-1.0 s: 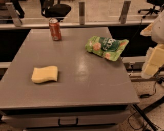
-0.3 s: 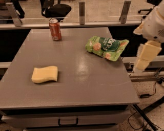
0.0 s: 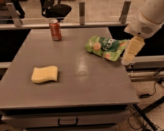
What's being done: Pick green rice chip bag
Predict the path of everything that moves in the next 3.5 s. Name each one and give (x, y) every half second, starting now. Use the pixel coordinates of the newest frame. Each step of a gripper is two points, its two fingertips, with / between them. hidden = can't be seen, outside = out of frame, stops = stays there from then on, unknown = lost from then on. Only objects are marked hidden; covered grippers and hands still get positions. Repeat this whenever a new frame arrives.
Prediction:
green rice chip bag: (107, 48) (107, 48) (107, 48) (106, 48) (105, 47) (102, 41) (99, 34) (97, 29)
robot gripper: (125, 63)/(125, 31) (113, 58)/(116, 31) (106, 56)/(109, 33) (101, 54)/(105, 36) (99, 51)/(103, 40) (97, 43)/(100, 36) (95, 36)/(98, 30) (94, 31)/(96, 25)

